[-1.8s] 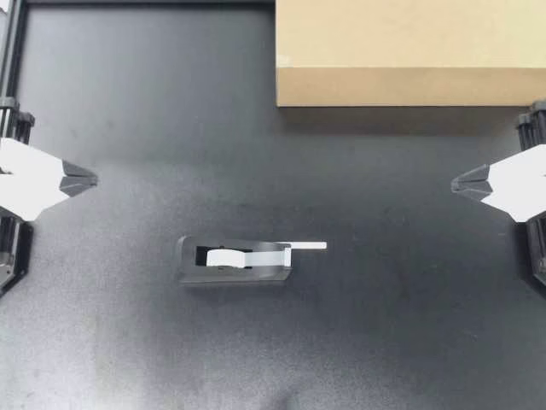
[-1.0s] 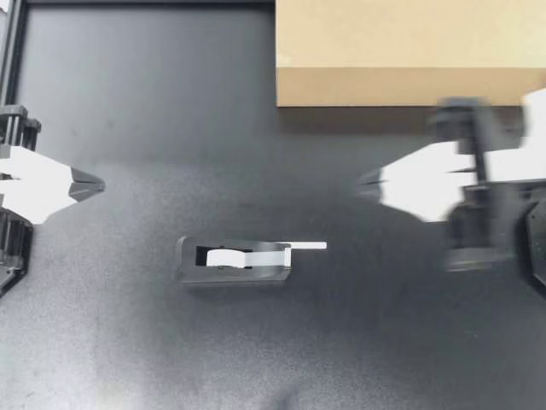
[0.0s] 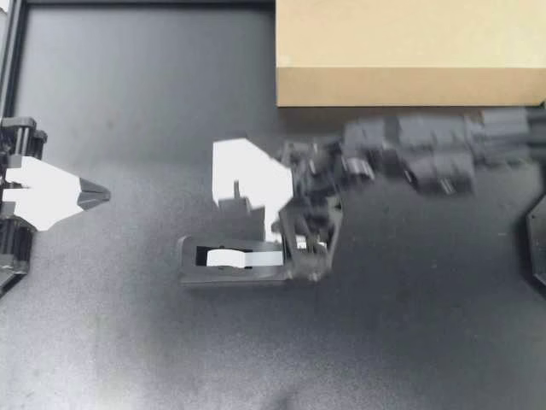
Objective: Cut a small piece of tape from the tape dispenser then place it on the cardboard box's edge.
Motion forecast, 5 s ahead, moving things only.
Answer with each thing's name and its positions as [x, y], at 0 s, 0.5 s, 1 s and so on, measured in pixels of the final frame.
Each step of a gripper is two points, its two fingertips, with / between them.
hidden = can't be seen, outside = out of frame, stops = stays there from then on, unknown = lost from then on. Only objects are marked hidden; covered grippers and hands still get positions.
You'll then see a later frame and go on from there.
small piece of white tape: [266, 258] [266, 258] [266, 258] [266, 258] [269, 258] [276, 259] [283, 260] [304, 258] [313, 257] [315, 250] [297, 232]
robot's left gripper: [91, 194]/[91, 194] [98, 198]/[98, 198] [99, 199]/[99, 199] [99, 198]/[99, 198] [99, 198]/[99, 198] [99, 199]/[99, 199] [99, 199]/[99, 199] [99, 199]/[99, 199] [99, 199]/[99, 199] [99, 200]/[99, 201] [131, 188]/[128, 218]
robot's right gripper: [269, 238]/[269, 238] [270, 226]/[270, 224] [254, 242]/[259, 222] [262, 252]/[268, 233] [264, 264]/[269, 247] [267, 257]/[267, 255] [266, 256]/[267, 255] [301, 256]/[301, 255] [314, 255]/[314, 254] [315, 251]/[315, 250] [302, 203]/[302, 201]

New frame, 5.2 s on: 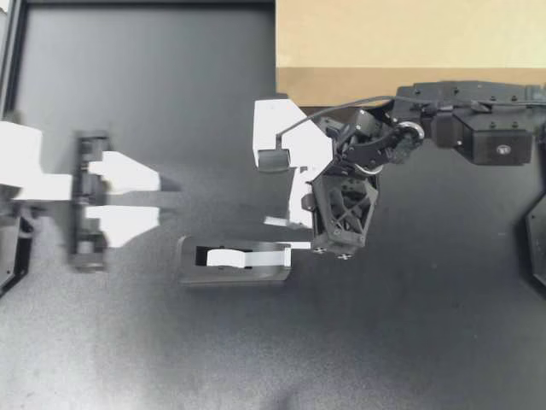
small piece of white tape: [286, 223] [261, 206] [245, 200] [241, 199] [241, 199] [241, 199] [249, 164] [265, 93] [273, 65] [277, 60] [277, 59]
robot's left gripper: [162, 185]/[161, 216] [213, 183]/[213, 225] [223, 181]/[224, 223] [224, 190]/[224, 210] [223, 200]/[223, 201] [223, 201]/[223, 202] [229, 177]/[230, 178] [255, 86]/[255, 86] [257, 64]/[257, 64] [262, 60]/[263, 60] [263, 60]/[264, 60]
robot's right gripper: [293, 219]/[293, 218] [268, 200]/[268, 198] [250, 195]/[250, 193] [248, 195]/[248, 193] [248, 195]/[248, 193] [247, 216]/[248, 178] [278, 159]/[284, 123] [324, 92]/[334, 69] [328, 50]/[328, 49] [301, 51]/[301, 51] [292, 54]/[293, 54]

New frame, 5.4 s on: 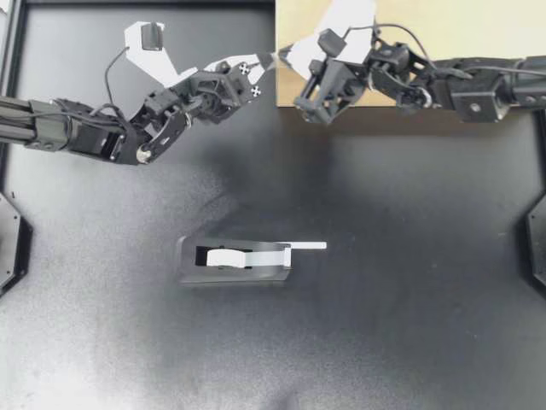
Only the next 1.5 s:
robot's left gripper: [263, 59]/[264, 59] [261, 61]/[263, 60] [245, 71]/[259, 68] [229, 111]/[242, 126]
robot's right gripper: [293, 50]/[293, 50] [287, 48]/[287, 47] [287, 45]/[287, 44] [292, 74]/[292, 73]

